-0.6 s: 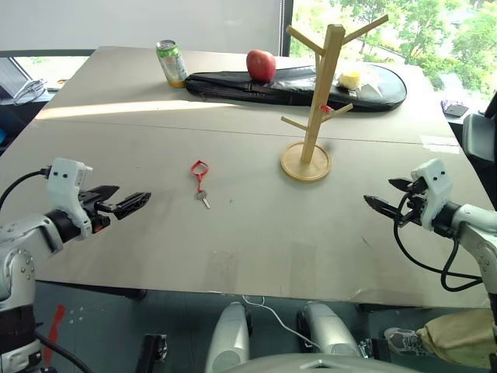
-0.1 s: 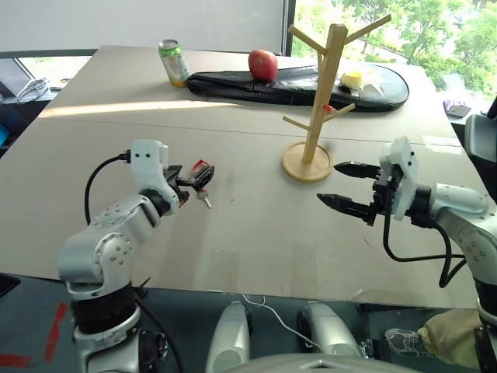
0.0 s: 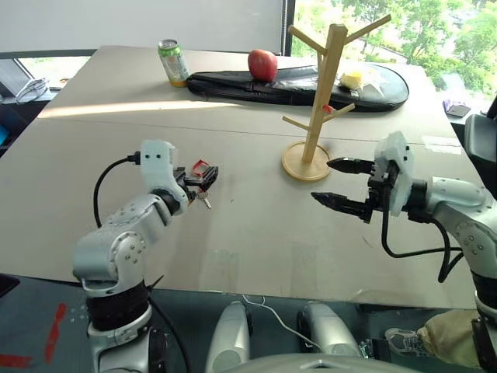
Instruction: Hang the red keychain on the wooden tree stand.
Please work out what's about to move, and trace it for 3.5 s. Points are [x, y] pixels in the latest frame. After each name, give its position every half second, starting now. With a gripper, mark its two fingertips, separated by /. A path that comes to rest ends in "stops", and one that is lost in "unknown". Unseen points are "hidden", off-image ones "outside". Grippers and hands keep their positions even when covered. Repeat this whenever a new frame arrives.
red keychain with key: [202, 183] [204, 182] [206, 181] [225, 171] [266, 147] [306, 127] [331, 122] [327, 126]
left gripper: [217, 167]/[186, 168] [215, 171]/[190, 172] [212, 175]/[195, 177] [223, 170]/[217, 169] [260, 152]/[256, 148] [295, 135]/[293, 129] [319, 128]/[317, 120] [315, 144]/[305, 113]
right gripper: [311, 194]/[326, 163] [309, 194]/[324, 164] [308, 195]/[321, 164] [313, 193]/[329, 163] [328, 185]/[352, 159] [340, 175]/[372, 152] [338, 160]/[377, 136] [341, 177]/[377, 155]

